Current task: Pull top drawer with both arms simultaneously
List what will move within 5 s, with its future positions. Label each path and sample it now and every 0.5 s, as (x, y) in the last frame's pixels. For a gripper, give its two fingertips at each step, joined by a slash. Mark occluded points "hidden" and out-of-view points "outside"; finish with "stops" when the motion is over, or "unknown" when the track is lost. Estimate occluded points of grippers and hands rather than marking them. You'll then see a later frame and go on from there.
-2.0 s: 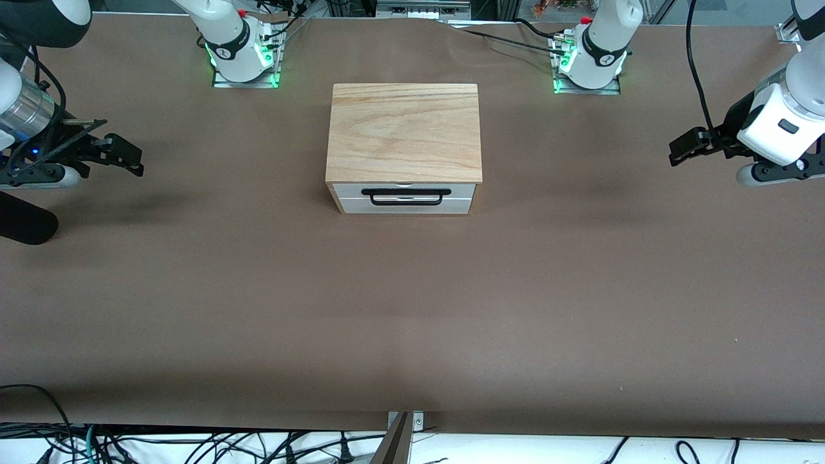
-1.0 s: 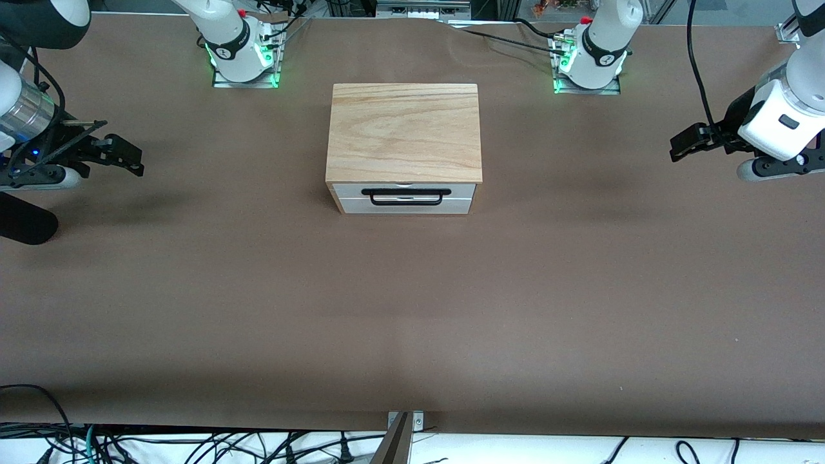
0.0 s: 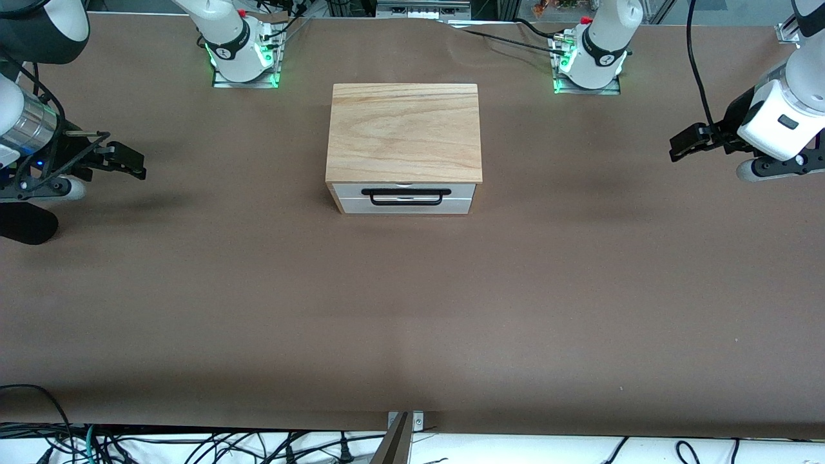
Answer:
robot's left gripper: (673, 155)/(723, 148) (669, 165)/(718, 158) (664, 166)/(711, 160) (615, 196)/(654, 191) (565, 216)/(597, 212) (513, 219)/(532, 223) (476, 217)/(485, 228) (450, 197)/(451, 215) (439, 192)/(440, 207) (437, 198)/(438, 206) (436, 198)/(436, 205)
robot's right gripper: (93, 176)/(141, 175) (93, 176)/(142, 174) (156, 176)/(193, 172) (242, 187)/(266, 181) (315, 212)/(326, 199) (366, 213)/(372, 197) (380, 207)/(382, 198) (384, 201)/(385, 194) stops

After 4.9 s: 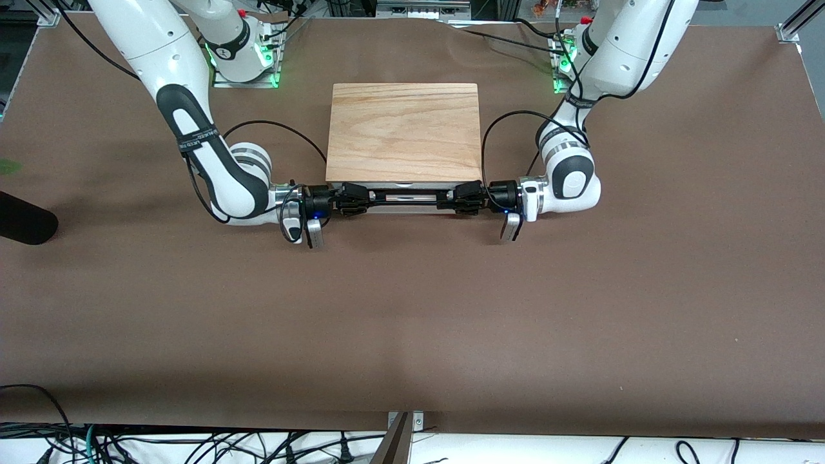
white-fronted wooden drawer with black handle: (405, 150) (405, 150) (405, 150) (405, 150) (405, 154) (405, 160) (405, 167) (405, 177) (405, 186) (405, 195) (405, 203)
robot's left gripper: (436, 198)/(437, 205) (434, 199)/(434, 202) (434, 199)/(434, 202) (434, 200)/(434, 203) (435, 204)/(435, 207) (435, 211)/(435, 213) (436, 219)/(436, 222) (437, 229)/(436, 231) (437, 238)/(436, 240) (438, 246)/(437, 248) (438, 255)/(438, 257)
robot's right gripper: (385, 199)/(386, 196) (385, 199)/(386, 196) (385, 199)/(386, 196) (385, 200)/(386, 197) (386, 204)/(387, 201) (386, 211)/(386, 208) (386, 219)/(387, 216) (386, 229)/(387, 226) (386, 237)/(387, 235) (387, 246)/(387, 244) (387, 255)/(387, 253)

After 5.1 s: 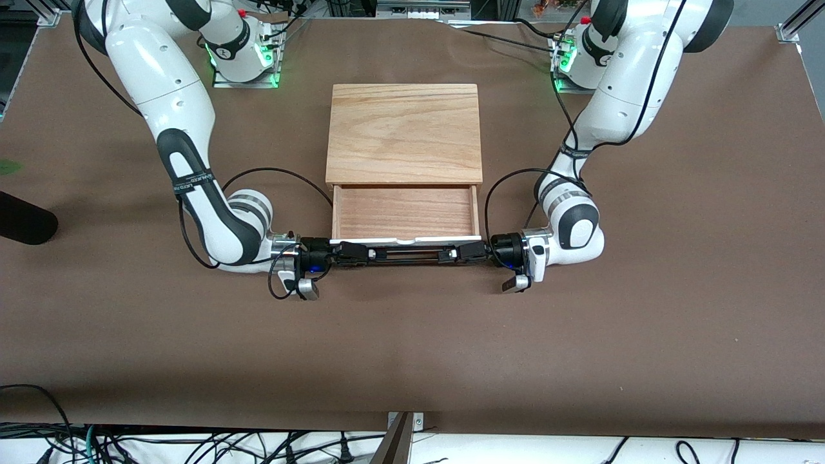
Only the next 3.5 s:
robot's left gripper: (438, 257)/(438, 258) (438, 261)/(437, 262) (438, 262)/(437, 263) (441, 264)/(440, 265) (470, 286)/(468, 287) (475, 286)/(470, 287) (508, 275)/(511, 278) (561, 224)/(584, 236)
robot's right gripper: (386, 256)/(387, 254) (386, 260)/(386, 258) (386, 261)/(386, 259) (368, 274)/(367, 268) (350, 275)/(353, 261) (288, 266)/(308, 249) (184, 225)/(221, 206) (109, 176)/(158, 164)

